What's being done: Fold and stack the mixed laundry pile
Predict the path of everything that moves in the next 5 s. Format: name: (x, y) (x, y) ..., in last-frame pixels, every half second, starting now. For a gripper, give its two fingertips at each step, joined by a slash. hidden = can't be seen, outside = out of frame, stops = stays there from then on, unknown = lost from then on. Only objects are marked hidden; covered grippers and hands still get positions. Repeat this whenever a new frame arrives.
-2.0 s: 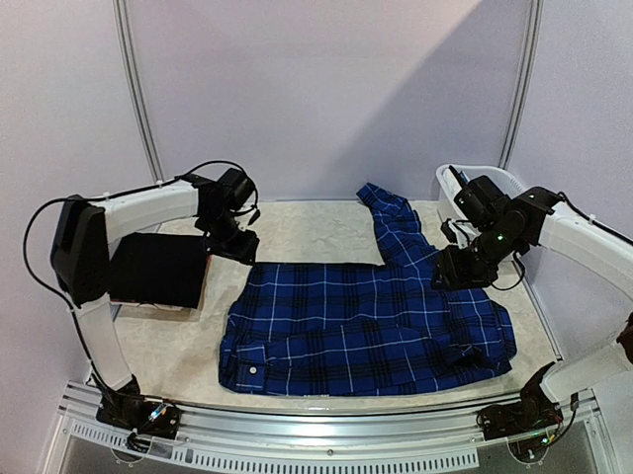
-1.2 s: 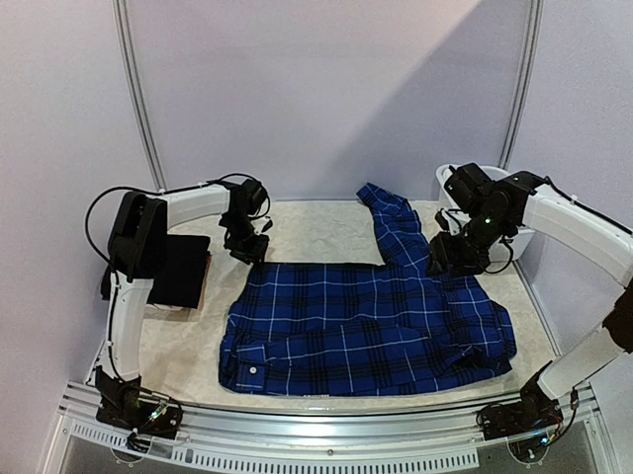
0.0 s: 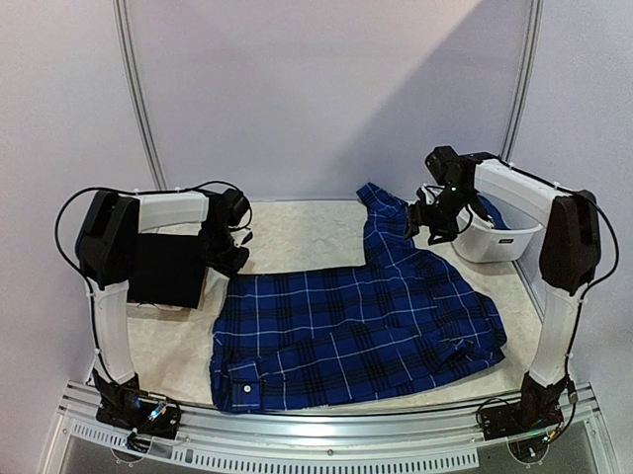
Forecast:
blue plaid shirt: (356, 320) (353, 319) (349, 317) (345, 314) (342, 313) (342, 313) (342, 313) (342, 313) (343, 312) (343, 310) (348, 299)
robot's left gripper: (233, 277)/(233, 277) (233, 272)/(233, 272) (225, 271)/(225, 271) (223, 271)/(223, 271) (225, 270)/(225, 270) (227, 271)/(227, 271) (228, 269)/(228, 269) (229, 269)/(229, 269) (229, 269)/(229, 269) (232, 265)/(232, 265) (231, 256)/(231, 256)
robot's right gripper: (405, 237)/(429, 243) (416, 243)/(436, 245) (416, 252)/(431, 251) (403, 248)/(417, 249) (398, 248)/(406, 251) (398, 247)/(398, 247) (399, 224)/(408, 227) (399, 223)/(412, 228) (397, 226)/(397, 227) (394, 199)/(394, 199) (398, 162)/(398, 162)

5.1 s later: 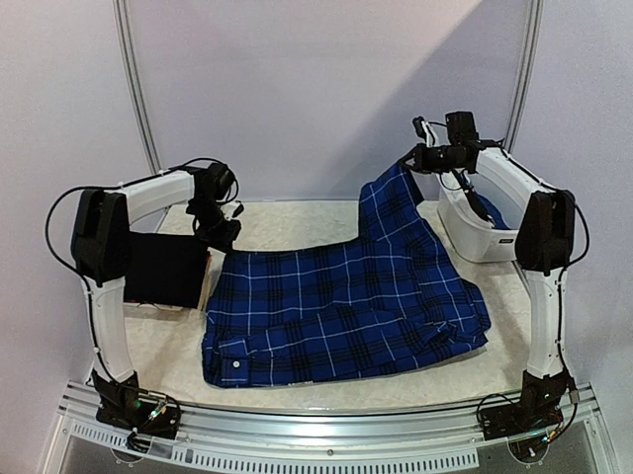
blue plaid shirt: (349, 296) (348, 303) (346, 315) (343, 327) (342, 332) stops
robot's left gripper: (230, 252)/(230, 252) (229, 261)/(229, 261) (219, 278)/(219, 278) (220, 299)/(220, 299) (223, 326)/(223, 326) (211, 337)/(221, 340) (230, 312)/(240, 314) (246, 326)/(254, 328) (246, 319)/(255, 321) (252, 308)/(261, 310) (253, 306)/(262, 308)
robot's right gripper: (400, 163)/(400, 163) (403, 196)/(403, 196) (426, 207)/(426, 207) (447, 244)/(447, 244) (456, 269)/(456, 269) (457, 282)/(457, 282) (456, 288)/(457, 288) (428, 266)/(428, 266) (377, 298)/(381, 296) (409, 275)/(435, 277) (420, 250)/(447, 259)

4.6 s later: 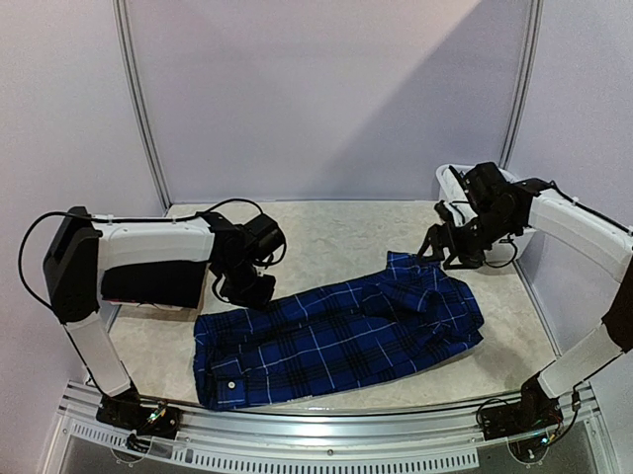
robot's left gripper: (254, 306)/(263, 308) (251, 308)/(261, 310) (247, 309)/(256, 311) (246, 309)/(256, 311) (245, 302)/(255, 304) (231, 300)/(241, 301) (236, 298)/(259, 302) (266, 289)/(281, 309) (294, 294)/(303, 315) (309, 306)/(310, 310) (303, 285)/(303, 285)
robot's right gripper: (416, 262)/(443, 268) (421, 254)/(446, 263) (423, 261)/(439, 266) (427, 259)/(427, 259) (404, 246)/(404, 246) (330, 281)/(330, 281) (324, 309)/(324, 309) (330, 304)/(330, 304) (330, 302)/(330, 302) (330, 299)/(330, 299) (356, 265)/(366, 264)

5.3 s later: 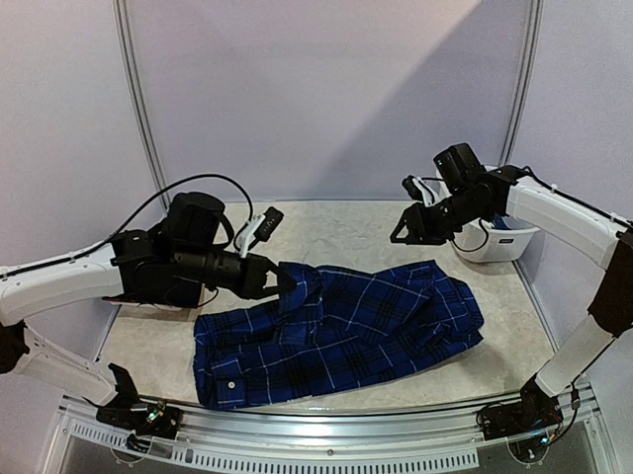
robot's left gripper: (296, 285)/(296, 285) (276, 309)/(276, 309) (243, 311)/(243, 311) (246, 321)/(246, 321) (255, 312)/(255, 312) (252, 309)/(252, 309) (231, 325)/(231, 324) (215, 328)/(217, 327) (204, 310)/(222, 305) (230, 279)/(252, 287) (263, 308)/(280, 318)
robot's right gripper: (390, 241)/(404, 242) (395, 247)/(409, 248) (393, 253)/(406, 255) (370, 278)/(381, 278) (359, 300)/(368, 300) (358, 306)/(367, 306) (354, 302)/(365, 302) (370, 276)/(382, 278) (382, 288)/(394, 290) (395, 283)/(408, 284) (403, 347)/(418, 343)

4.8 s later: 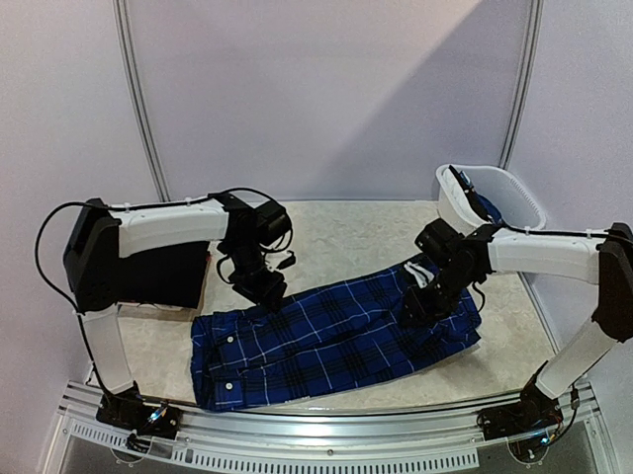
blue plaid shirt: (334, 336) (334, 336) (326, 330) (324, 315) (345, 309) (362, 304) stops
robot's left gripper: (260, 303)/(277, 312) (262, 319)/(278, 329) (260, 325)/(276, 333) (264, 329)/(283, 332) (304, 330)/(323, 324) (328, 324)/(347, 317) (310, 298)/(332, 298) (326, 325)/(345, 335) (337, 352)/(358, 361) (356, 352)/(356, 352) (346, 348)/(353, 352)
robot's right gripper: (400, 326)/(414, 324) (406, 353)/(421, 349) (394, 325)/(410, 323) (369, 272)/(382, 273) (367, 245)/(379, 248) (370, 237)/(383, 240) (382, 216)/(400, 220) (404, 272)/(428, 278) (411, 278)/(434, 286) (412, 286)/(435, 292) (417, 286)/(441, 292)

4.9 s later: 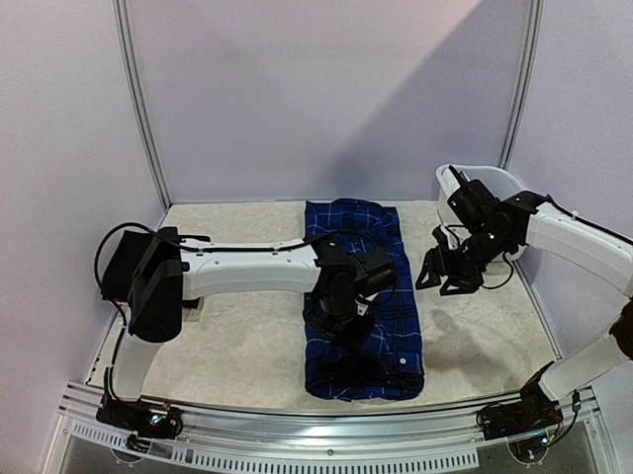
robot's left gripper: (348, 347)/(354, 350) (349, 350)/(349, 350) (351, 345)/(351, 345) (342, 358)/(342, 358) (331, 364)/(348, 373) (335, 362)/(349, 368) (340, 367)/(355, 374) (345, 343)/(360, 372) (363, 354)/(371, 393) (373, 347)/(377, 393) (371, 354)/(373, 399)
robot's right gripper: (417, 287)/(441, 293) (420, 284)/(445, 291) (421, 286)/(445, 293) (420, 290)/(444, 297) (409, 311)/(432, 319) (411, 336)/(435, 348) (409, 352)/(431, 365) (413, 344)/(440, 356) (430, 321)/(462, 334) (441, 325)/(474, 338) (439, 326)/(473, 338)

